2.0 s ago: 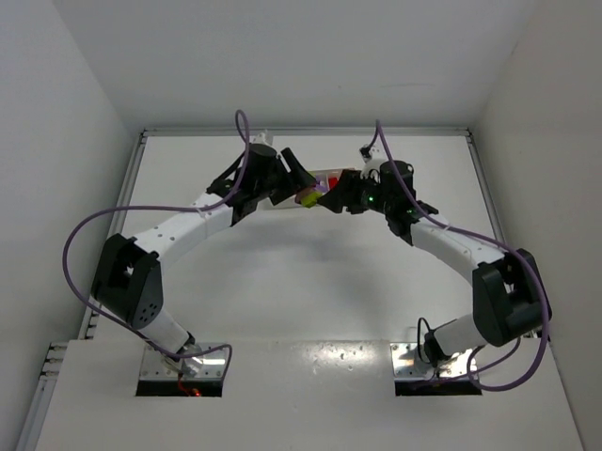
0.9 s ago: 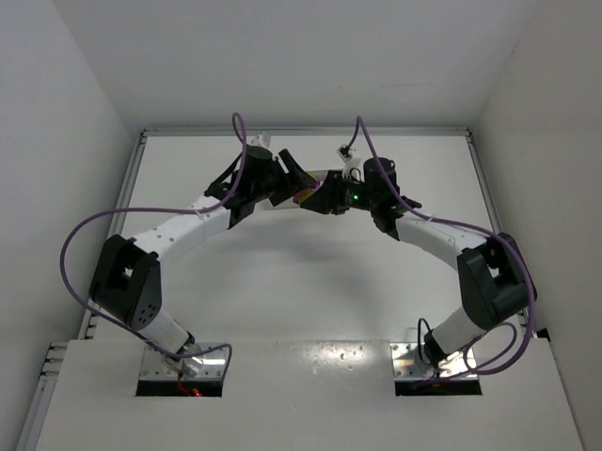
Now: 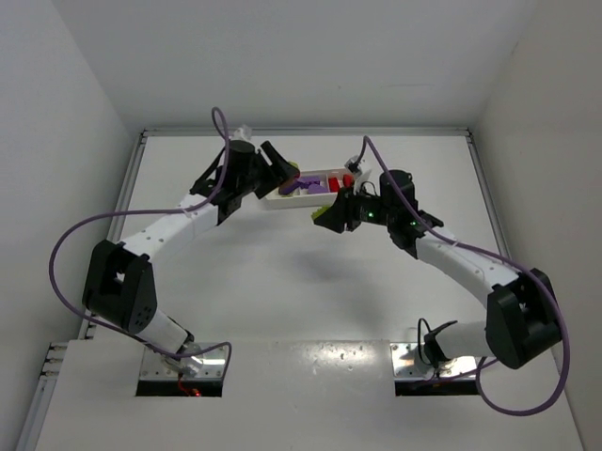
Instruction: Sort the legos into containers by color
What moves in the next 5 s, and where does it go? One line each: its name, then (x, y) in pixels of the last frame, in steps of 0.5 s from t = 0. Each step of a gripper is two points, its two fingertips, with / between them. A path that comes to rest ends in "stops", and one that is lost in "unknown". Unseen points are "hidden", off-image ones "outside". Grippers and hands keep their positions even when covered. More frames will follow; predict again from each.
lime green lego brick: (321, 213) (328, 193) (287, 190) (286, 189) (286, 187) hidden (286, 187) (286, 187) (286, 187) (286, 187) (285, 181)
purple lego piece: (289, 187) (274, 194) (240, 188) (241, 187) (245, 183) (249, 185) (248, 188) (276, 190) (306, 192) (317, 192) (311, 184)
lime green rounded lego: (292, 168) (276, 175) (238, 170) (239, 170) (243, 166) (246, 167) (246, 170) (245, 167) (243, 165) (246, 166) (247, 168)
red lego brick: (292, 175) (275, 183) (239, 177) (240, 176) (244, 172) (246, 174) (245, 177) (244, 176) (243, 174) (247, 175) (247, 177)
robot's left gripper: (280, 181)/(297, 170) (261, 188)/(279, 177) (227, 185)/(243, 171) (228, 186)/(244, 172) (234, 181)/(248, 166) (239, 184)/(252, 169) (239, 186)/(252, 172) (239, 189)/(253, 174) (232, 177)/(246, 163) (238, 180)/(253, 169) (238, 182)/(253, 171)
robot's right gripper: (316, 219)/(322, 215) (322, 198)/(329, 194) (288, 192)/(294, 189) (275, 188)/(292, 182) (271, 202)/(285, 189) (251, 191)/(269, 188) (247, 183)/(261, 182) (252, 190)/(258, 188) (305, 196)/(312, 192) (316, 187)/(323, 185) (311, 169)/(318, 168)

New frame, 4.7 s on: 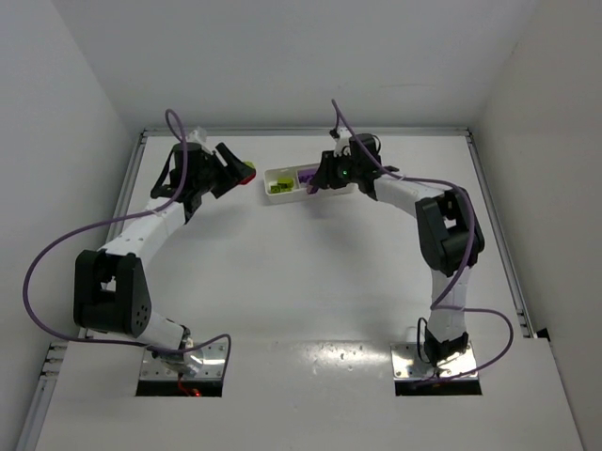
lime green rounded lego: (246, 167) (247, 169) (255, 174) (268, 183) (290, 211) (297, 214) (299, 212) (300, 212) (310, 199) (317, 177) (295, 173)
red lego brick: (247, 177) (247, 178) (254, 183) (266, 190) (285, 214) (287, 212) (288, 210) (288, 210) (288, 219) (280, 225) (263, 209)
robot's left gripper: (238, 182)/(253, 171) (238, 182)/(254, 171) (239, 184)/(254, 173) (257, 188)/(272, 186) (288, 213)/(298, 228) (284, 205)/(297, 222) (287, 206)/(300, 223) (287, 205)/(300, 222) (287, 206)/(299, 223) (280, 224)/(293, 239) (248, 204)/(266, 210)
robot's right gripper: (313, 181)/(320, 180) (309, 166)/(316, 165) (305, 180)/(319, 178) (303, 164)/(322, 161) (322, 182)/(331, 181) (318, 208)/(326, 207) (305, 213)/(314, 211) (298, 212)/(301, 212) (301, 209)/(304, 209) (336, 182)/(340, 182) (300, 179)/(305, 178)

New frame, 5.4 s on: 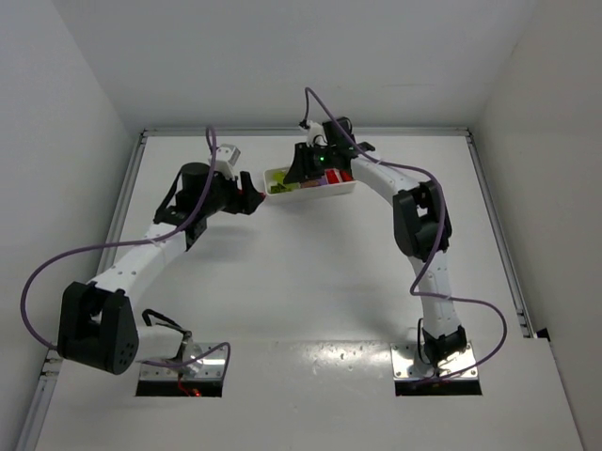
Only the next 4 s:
red lego brick: (258, 195) (260, 195) (262, 193) (313, 174) (349, 174) (347, 176) (344, 175) stops
robot's left gripper: (243, 192)/(262, 197) (245, 192)/(264, 196) (248, 190)/(267, 194) (299, 169)/(316, 175) (342, 165)/(359, 171) (335, 164)/(352, 171) (329, 161)/(353, 172) (316, 137)/(343, 148) (208, 176)/(237, 177)
robot's right gripper: (286, 181)/(292, 180) (282, 186)/(287, 185) (272, 181)/(289, 178) (362, 130)/(389, 128) (425, 168)/(454, 173) (433, 170)/(460, 177) (421, 174)/(448, 180) (398, 176)/(426, 176) (389, 183)/(415, 182)

